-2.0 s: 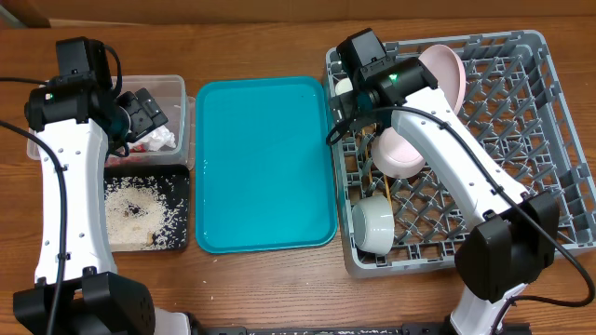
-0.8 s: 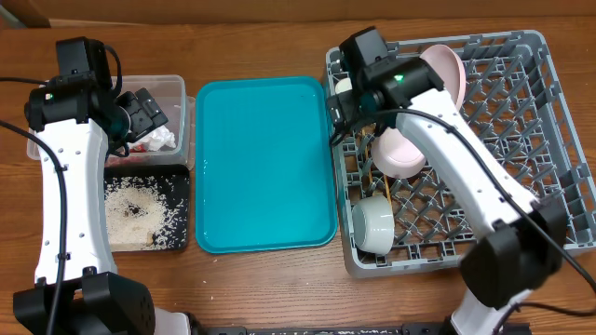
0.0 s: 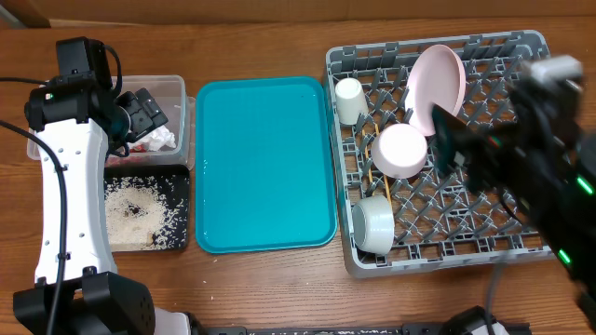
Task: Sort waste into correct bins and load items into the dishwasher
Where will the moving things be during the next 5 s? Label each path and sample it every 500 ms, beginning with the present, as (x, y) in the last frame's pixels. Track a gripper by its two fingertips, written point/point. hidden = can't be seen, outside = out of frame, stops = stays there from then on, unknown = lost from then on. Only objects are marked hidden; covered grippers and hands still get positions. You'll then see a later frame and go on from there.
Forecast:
robot's left gripper: (110, 149)/(154, 120) (110, 149)/(154, 120) (110, 149)/(154, 120) (110, 149)/(154, 120) (110, 149)/(154, 120) (110, 149)/(154, 120) (110, 149)/(154, 120) (110, 149)/(154, 120) (110, 149)/(154, 120) (110, 149)/(154, 120) (112, 138)/(161, 109)
robot's right gripper: (438, 115)/(511, 97) (484, 174)/(555, 168) (450, 187)/(511, 174) (431, 189)/(487, 173) (416, 194)/(467, 176) (415, 193)/(465, 177) (407, 200)/(453, 186) stops

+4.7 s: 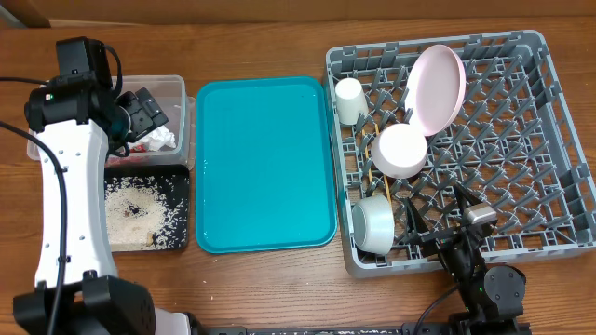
robot's left gripper: (111, 148)/(154, 119) (114, 137)/(167, 109) (97, 158)/(155, 129) (110, 140)/(161, 119) (137, 175)/(182, 158) (150, 196)/(192, 183) (149, 204)/(189, 189) (153, 200)/(202, 194) stops

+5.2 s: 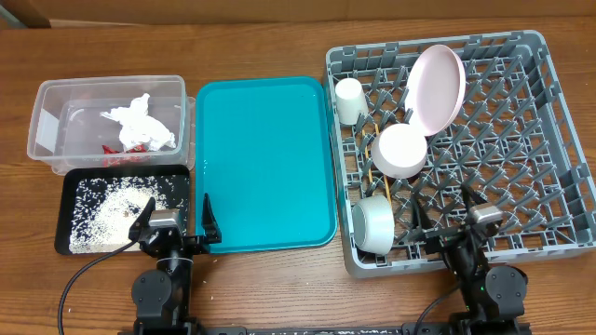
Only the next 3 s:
robot's right gripper: (413, 197)/(460, 185) (432, 189)/(480, 187) (426, 192)/(476, 186) stops

